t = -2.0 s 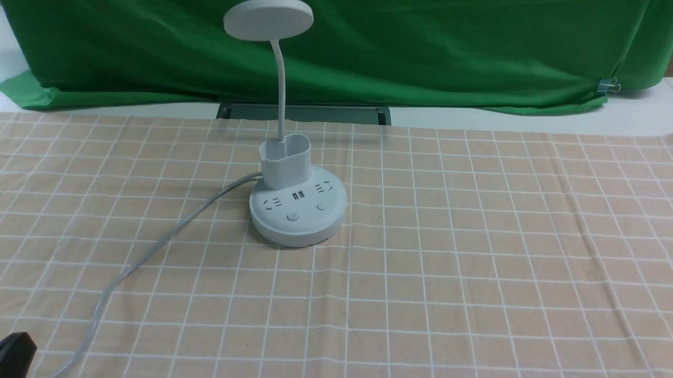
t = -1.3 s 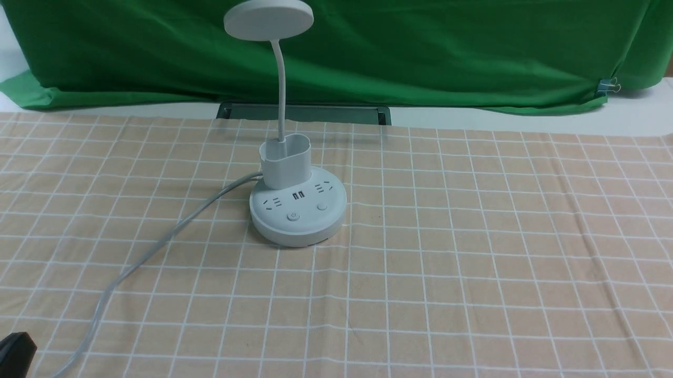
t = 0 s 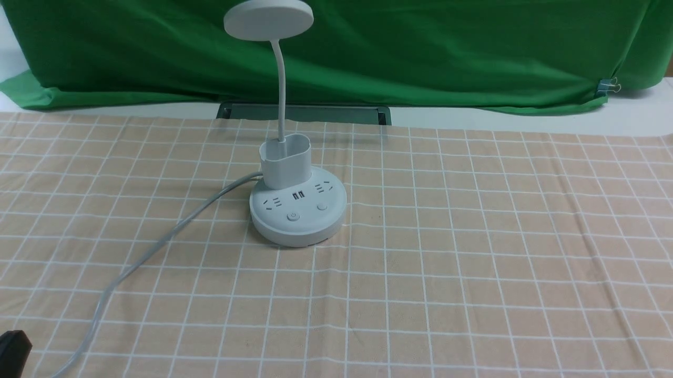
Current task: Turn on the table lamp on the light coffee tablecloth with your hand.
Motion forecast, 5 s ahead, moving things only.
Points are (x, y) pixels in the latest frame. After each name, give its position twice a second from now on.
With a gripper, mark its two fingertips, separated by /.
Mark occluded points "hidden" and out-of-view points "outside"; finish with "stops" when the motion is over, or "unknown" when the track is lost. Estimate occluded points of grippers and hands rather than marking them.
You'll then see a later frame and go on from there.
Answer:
robot's left gripper: (17, 348)/(17, 348) outside outside (175, 281)/(175, 281) (318, 255)/(318, 255) (346, 204)/(346, 204) (338, 210)/(338, 210) (337, 216)/(337, 216) (339, 218)/(340, 218) (351, 185)/(351, 185) (347, 207)/(347, 207)

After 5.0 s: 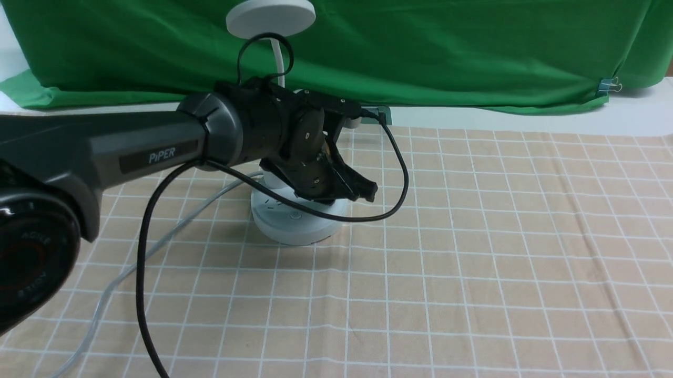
robot's left gripper: (347, 207)/(347, 207) (341, 211)/(341, 211) (340, 215)/(341, 215) (340, 277)/(340, 277) (241, 265)/(241, 265) (192, 319)/(192, 320) (89, 302)/(89, 303) (14, 341)/(14, 341) stops

